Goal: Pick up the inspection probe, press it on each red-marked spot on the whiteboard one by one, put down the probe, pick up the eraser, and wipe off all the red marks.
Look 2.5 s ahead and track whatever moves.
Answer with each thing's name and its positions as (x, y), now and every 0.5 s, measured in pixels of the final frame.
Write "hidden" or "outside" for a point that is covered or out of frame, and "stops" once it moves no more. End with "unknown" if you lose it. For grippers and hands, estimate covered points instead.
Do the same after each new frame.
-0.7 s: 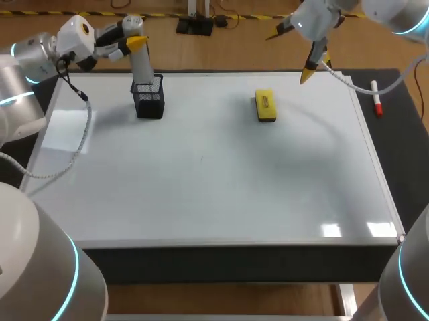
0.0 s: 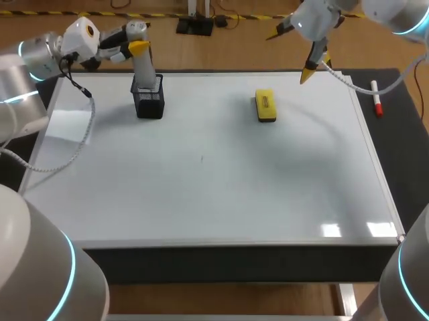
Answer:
gray cylindrical inspection probe: (141, 58) (144, 67) (145, 74) (145, 79) (146, 81) (146, 83)
robot's left gripper: (144, 33) (147, 44) (148, 52) (149, 56) stops

